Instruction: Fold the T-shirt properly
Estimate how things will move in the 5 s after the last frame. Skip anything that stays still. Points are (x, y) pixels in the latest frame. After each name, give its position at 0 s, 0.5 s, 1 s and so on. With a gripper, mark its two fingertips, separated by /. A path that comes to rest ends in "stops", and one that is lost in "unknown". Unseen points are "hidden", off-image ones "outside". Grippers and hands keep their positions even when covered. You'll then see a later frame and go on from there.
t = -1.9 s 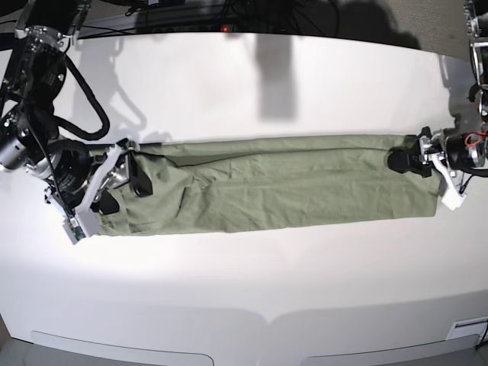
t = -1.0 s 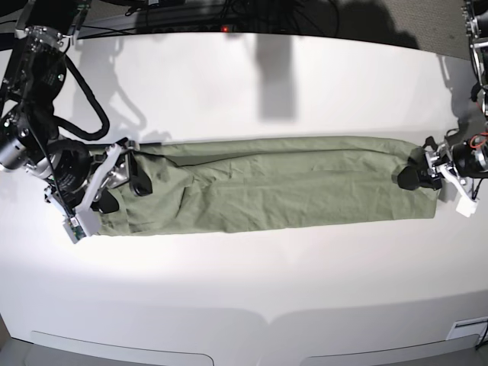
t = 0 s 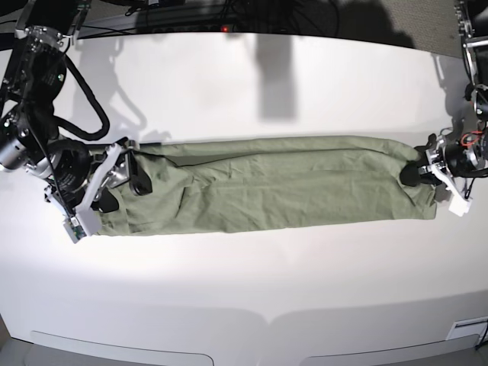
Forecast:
green T-shirt: (254, 186) (232, 186) (213, 187) (209, 187) (207, 187) (206, 187) (206, 187) (206, 187) (206, 187) (207, 187) (212, 185)
robot's left gripper: (403, 179)/(402, 179) (351, 196)/(350, 196) (293, 197)/(292, 197) (270, 186)/(269, 186) (254, 182)/(242, 182) (229, 178)/(216, 176) (234, 205)/(218, 193) (232, 194)/(217, 178) (235, 189)/(219, 175) (235, 189)/(219, 174) (240, 178)/(224, 164)
robot's right gripper: (147, 195)/(119, 215) (149, 208)/(121, 227) (149, 207)/(121, 226) (149, 207)/(120, 226) (149, 207)/(120, 226) (163, 209)/(134, 226) (122, 230)/(93, 237) (71, 215)/(48, 214) (84, 194)/(66, 190) (114, 204)/(97, 199) (117, 200)/(116, 200)

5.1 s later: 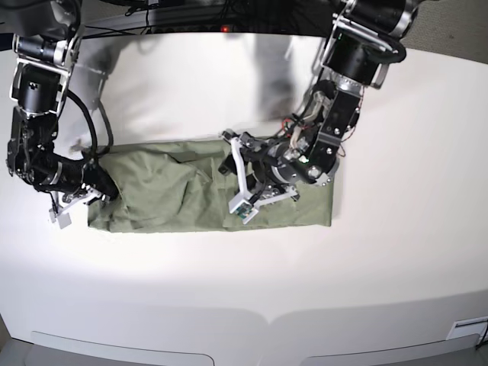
green T-shirt: (213, 185) (235, 185) (258, 185) (267, 186) (275, 187) (293, 187) (300, 185) (303, 183) (305, 183) (307, 182) (310, 181)
robot's left gripper: (242, 181)/(227, 166) (238, 196)/(222, 181) (276, 245)/(260, 229) (339, 225)/(323, 210) (341, 173)/(326, 156) (355, 182)/(339, 166) (396, 207)/(379, 193) (409, 199)/(391, 185) (408, 210)/(389, 197) (410, 211)/(391, 198) (417, 215)/(399, 202)
robot's right gripper: (120, 202)/(119, 201) (175, 227)/(174, 227) (217, 239)/(216, 239) (213, 251)/(212, 251) (237, 253)/(236, 253) (304, 238)/(303, 238) (314, 224)/(313, 224) (321, 211)/(320, 211) (351, 213)/(349, 213) (366, 212)/(358, 216) (381, 225)/(372, 229)

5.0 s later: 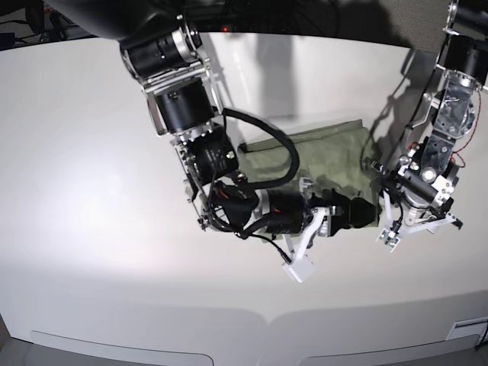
green T-shirt: (310, 181) (310, 181) (311, 181) (309, 186) (324, 183) (322, 164) (320, 163) stops
robot's left gripper: (417, 215)/(399, 202) (352, 212)/(330, 205) (327, 173)/(306, 169) (322, 153)/(303, 149) (371, 163)/(353, 157) (370, 169)/(352, 162) (377, 207)/(358, 202) (341, 232)/(321, 228) (321, 219)/(300, 213) (307, 192)/(289, 189) (304, 196)/(286, 190)
robot's right gripper: (381, 225)/(372, 229) (334, 263)/(322, 269) (300, 249)/(289, 254) (289, 211)/(278, 218) (277, 172)/(267, 181) (294, 122)/(284, 132) (286, 152)/(275, 163) (211, 207)/(198, 214) (196, 204)/(183, 212) stops

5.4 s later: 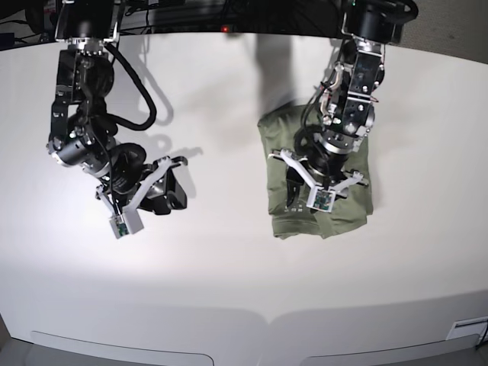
green T-shirt: (317, 165) (319, 168) (321, 168) (322, 167) (323, 168) (324, 170) stops
robot's left gripper: (308, 208)/(289, 202) (318, 230)/(300, 224) (319, 211)/(302, 205) (330, 242)/(310, 236) (341, 176)/(320, 168) (339, 161)/(320, 154) (335, 193)/(314, 187) (264, 178)/(243, 167) (274, 163)/(255, 153) (307, 218)/(282, 206) (364, 166)/(340, 155)
robot's right gripper: (193, 207)/(179, 215) (192, 211)/(179, 218) (192, 207)/(179, 215) (194, 222)/(180, 230) (193, 220)/(180, 228) (193, 219)/(180, 227) (193, 219)/(180, 227) (193, 225)/(180, 232) (193, 224)/(179, 232) (165, 230)/(151, 238) (89, 124)/(75, 132)

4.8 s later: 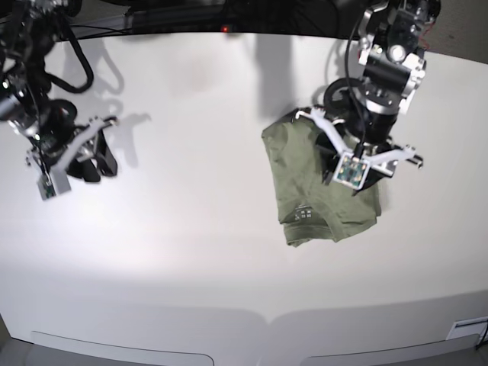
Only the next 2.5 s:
robot's left gripper: (352, 189)/(328, 179) (366, 111)/(343, 99) (402, 53)/(379, 45) (383, 12)/(366, 5) outside outside
robot's right gripper: (115, 172)/(101, 180) (92, 53)/(78, 62) outside outside outside (132, 13)/(122, 18)

